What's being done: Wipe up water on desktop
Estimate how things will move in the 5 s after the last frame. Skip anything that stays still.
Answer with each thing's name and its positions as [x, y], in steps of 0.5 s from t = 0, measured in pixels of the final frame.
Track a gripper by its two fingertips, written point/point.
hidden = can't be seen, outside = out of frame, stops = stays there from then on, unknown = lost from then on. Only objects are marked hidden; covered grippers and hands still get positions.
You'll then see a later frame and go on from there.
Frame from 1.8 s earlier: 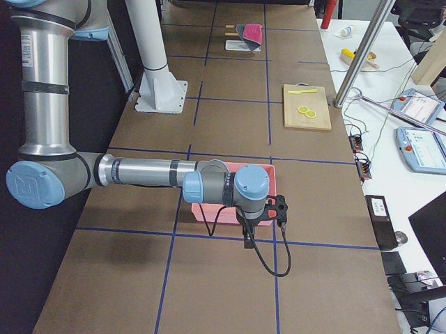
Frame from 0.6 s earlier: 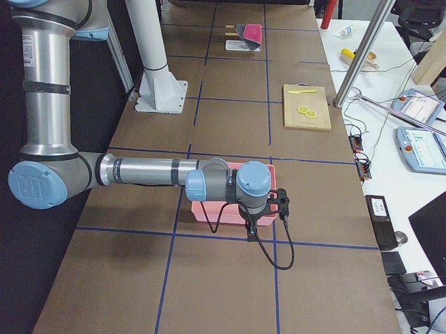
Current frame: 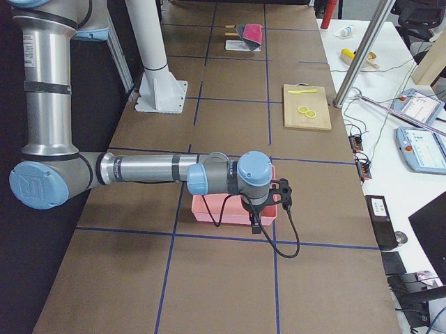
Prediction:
pink and grey cloth: [249, 36] [249, 36] [249, 36] [249, 36] [249, 36] [249, 36] [250, 35] [250, 33] [251, 29] [257, 25] [263, 22]
robot's left gripper: outside [253, 10]/[252, 14] [249, 22]/[249, 25] [248, 25]/[248, 28] [247, 27]/[247, 29] [247, 27]/[247, 29] [246, 28]/[246, 28] [245, 27]/[245, 28] [248, 21]/[248, 21] [258, 11]/[258, 11] [268, 6]/[268, 6]
robot's right gripper: [254, 197]/[257, 221] [254, 193]/[258, 217] [255, 192]/[259, 217] [256, 191]/[260, 216] [256, 191]/[260, 215] [257, 190]/[261, 215] [257, 190]/[261, 215] [257, 190]/[261, 215] [258, 187]/[263, 211] [264, 172]/[272, 194] [273, 144]/[283, 164]

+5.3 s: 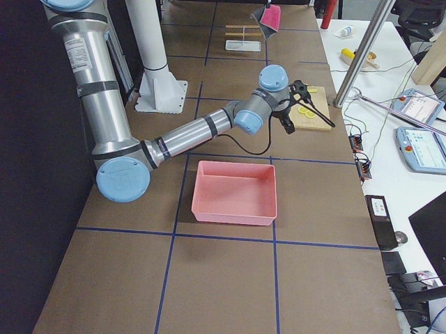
pink and grey cloth: [268, 20] [267, 35] [266, 50] [260, 59] [254, 66] [253, 66] [253, 66] [252, 66] [249, 70] [245, 72] [241, 73]
robot's left gripper: [267, 11]/[267, 11] [265, 30]/[266, 30] [262, 44]/[263, 44] [258, 52]/[258, 52] [252, 57]/[253, 57] [251, 56]/[251, 56] [251, 56]/[251, 56] [251, 56]/[251, 56] [250, 56]/[252, 56] [250, 51]/[259, 51] [260, 30]/[271, 30]
robot's right gripper: [279, 112]/[289, 129] [269, 72]/[278, 87] [251, 55]/[260, 68] [244, 54]/[253, 65] [243, 54]/[252, 65] [241, 55]/[251, 66] [241, 56]/[249, 66] [244, 59]/[246, 62] [245, 59]/[245, 60] [244, 58]/[244, 58] [239, 58]/[239, 58]

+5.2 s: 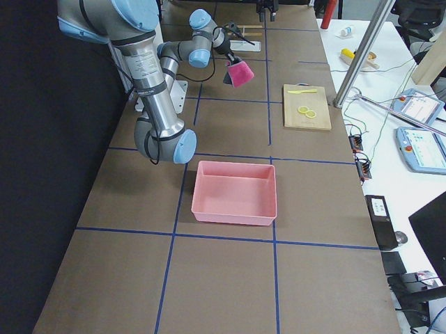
pink and grey cloth: [239, 74] [231, 91] [227, 107] [231, 118] [234, 129] [243, 137] [244, 138] [232, 127] [220, 116] [229, 126] [239, 131]
robot's left gripper: [262, 23]/[271, 22] [263, 8]/[270, 8] outside outside stops
robot's right gripper: [235, 63]/[235, 63] [227, 82]/[228, 82] [223, 97]/[223, 98] [221, 109]/[221, 110] [237, 129]/[237, 129] [256, 145]/[256, 145] [254, 142]/[254, 143] [239, 130]/[239, 130] [220, 120]/[220, 121] [232, 128]/[232, 128] [250, 142]/[249, 143]

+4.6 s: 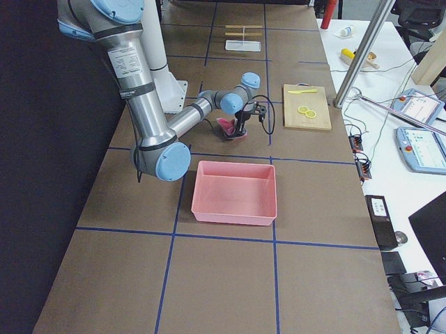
pink and grey cloth: [232, 129] [241, 132] [250, 134] [256, 138] [250, 150] [245, 162] [241, 176] [239, 193] [239, 198] stops
robot's left gripper: outside outside outside outside outside outside outside outside outside outside/[247, 1] outside/[247, 0]
robot's right gripper: [237, 133]/[237, 134] [253, 142]/[253, 142] [258, 131]/[258, 132] [256, 126]/[257, 126] [246, 146]/[246, 147] [244, 154]/[244, 154] [243, 150]/[246, 160] [245, 149]/[249, 170] [249, 165]/[251, 188] [253, 172]/[254, 196] [255, 189]/[256, 214]

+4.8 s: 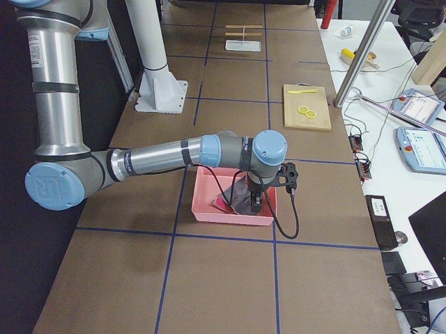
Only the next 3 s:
robot's right gripper: [254, 181]/[254, 205] [254, 198]/[255, 223] [249, 209]/[249, 235] [247, 213]/[246, 238] stops

